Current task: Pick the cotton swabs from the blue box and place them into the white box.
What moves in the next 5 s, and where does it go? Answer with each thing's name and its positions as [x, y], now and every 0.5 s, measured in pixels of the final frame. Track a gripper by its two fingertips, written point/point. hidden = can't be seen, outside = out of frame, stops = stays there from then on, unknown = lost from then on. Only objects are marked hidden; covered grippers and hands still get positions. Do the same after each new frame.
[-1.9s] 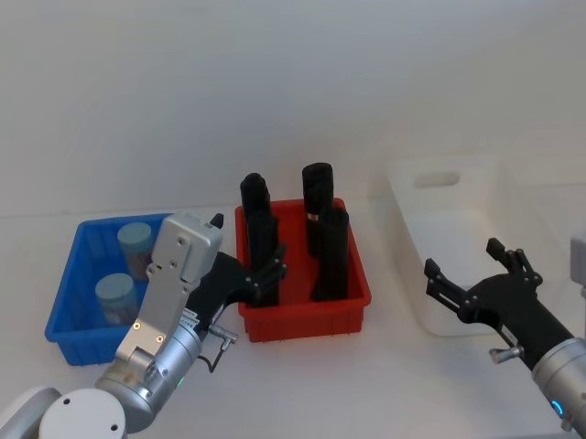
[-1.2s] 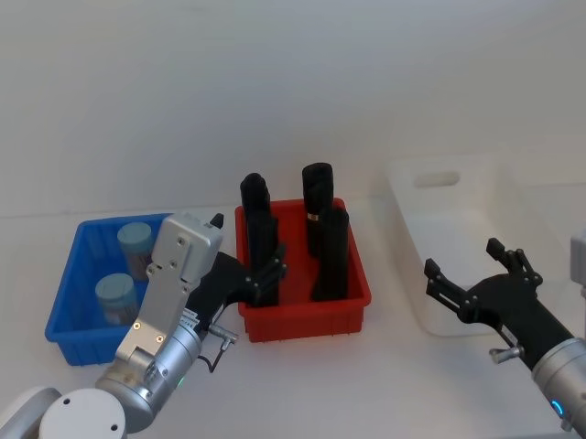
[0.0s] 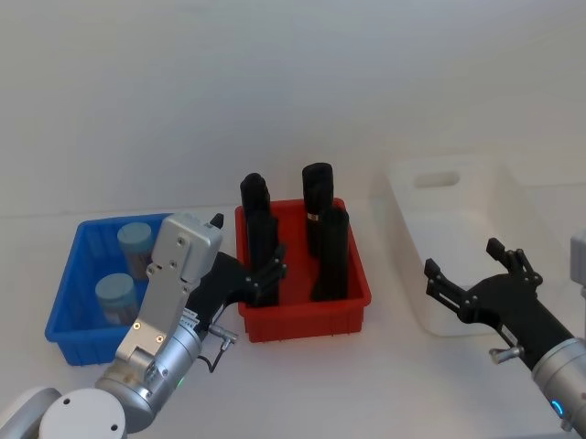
cotton swab jar with blue lid: [117, 299] [117, 299] [117, 299] [117, 299] [117, 299] [117, 299] [117, 299] [117, 299] [119, 298] [120, 286] [143, 260]
robot's left gripper: [219, 222]/[278, 250] [219, 223]/[278, 250] [197, 230]/[255, 252] [151, 232]/[208, 247] [114, 246]/[170, 255] [98, 262]/[152, 268] [92, 272]/[144, 276] [94, 280]/[145, 282] [101, 283]/[138, 284] [98, 266]/[133, 268] [124, 232]/[160, 240]

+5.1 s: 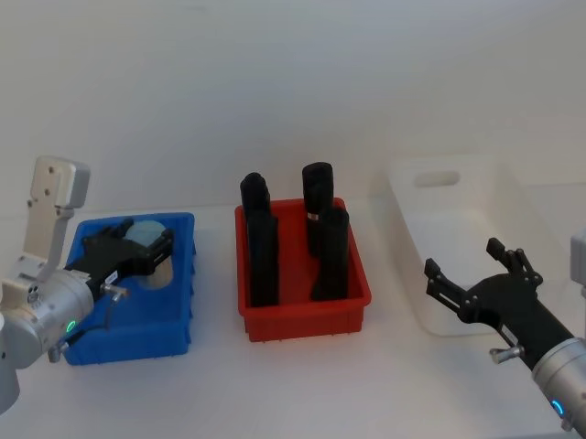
cotton swab jar with blue lid: [149, 254] [199, 236] [255, 227] [305, 230] [325, 232] [331, 233] [333, 233] [333, 233] [333, 233] [331, 233] [328, 232]
robot's left gripper: [133, 226]/[168, 235] [184, 202]/[217, 216] [245, 191]/[276, 210] [300, 192]/[328, 214] [318, 193]/[345, 216] [324, 193]/[350, 216] [325, 194]/[351, 217] stops
robot's right gripper: [429, 265]/[488, 244] [429, 265]/[488, 244] [429, 265]/[488, 244] [429, 265]/[488, 244] [415, 270]/[472, 245] [375, 283]/[426, 247] [344, 286]/[391, 242] [332, 285]/[376, 240] [322, 275]/[364, 230] [312, 265]/[344, 228] [309, 258]/[335, 229]

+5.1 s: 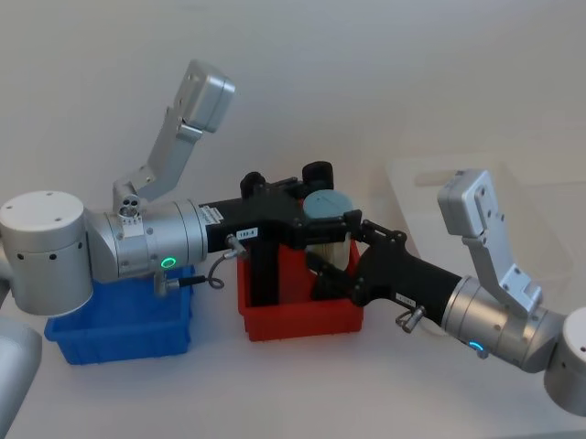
cotton swab jar with blue lid: [328, 231] [335, 227] [382, 216] [433, 209] [460, 230] [466, 279] [487, 294] [492, 296] stops
robot's left gripper: [322, 190]/[355, 220] [319, 188]/[357, 223] [319, 188]/[357, 223] [319, 188]/[357, 223] [319, 188]/[357, 223] [319, 188]/[357, 223] [319, 188]/[357, 223] [319, 188]/[357, 223] [319, 189]/[357, 223] [304, 196]/[346, 231] [282, 204]/[329, 239]
robot's right gripper: [309, 258]/[335, 228] [318, 253]/[345, 225] [363, 238]/[392, 214] [417, 225]/[449, 208] [437, 229]/[469, 217] [434, 233]/[473, 221] [429, 230]/[479, 214] [434, 212]/[487, 193] [436, 206]/[490, 185] [435, 221]/[490, 201] [431, 248]/[488, 227]

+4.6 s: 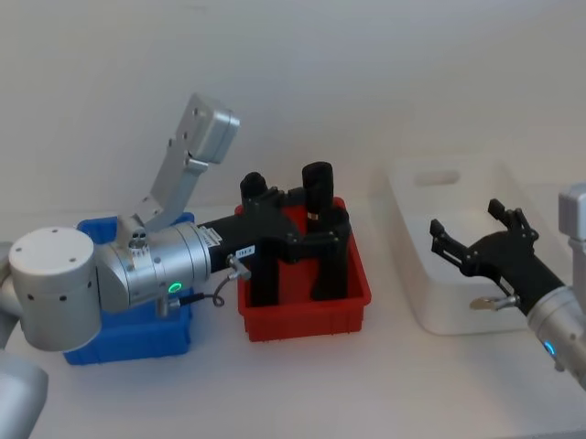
robot's left gripper: [300, 198]/[343, 233] [277, 205]/[325, 240] [254, 212]/[306, 245] [228, 219]/[286, 249] [219, 222]/[279, 250] stops
robot's right gripper: [434, 227]/[489, 206] [430, 253]/[488, 232] [429, 266]/[488, 244] [429, 265]/[488, 244] [429, 265]/[488, 244] [427, 265]/[486, 244] [412, 265]/[466, 242] [384, 257]/[434, 230] [360, 250]/[405, 220] [339, 247]/[379, 216] [322, 241]/[360, 211]

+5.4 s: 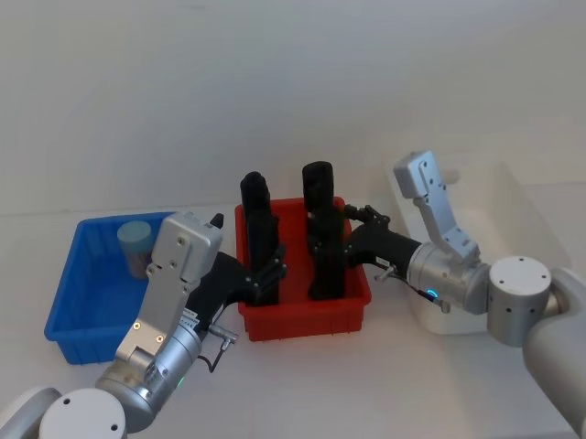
black bag roll: [329, 253] [330, 254] [326, 253] [336, 228] [345, 202] [375, 185] [429, 185] [460, 203] [456, 221] [441, 234] [425, 246]
robot's right gripper: [308, 240]/[344, 211] [297, 247]/[326, 221] [303, 245]/[320, 229] [311, 211]/[327, 199] [325, 178]/[341, 167] [358, 160]/[376, 152] [418, 155]/[438, 149] [451, 170]/[471, 165] [439, 185]/[479, 176] [434, 187]/[487, 174] [435, 186]/[487, 172]

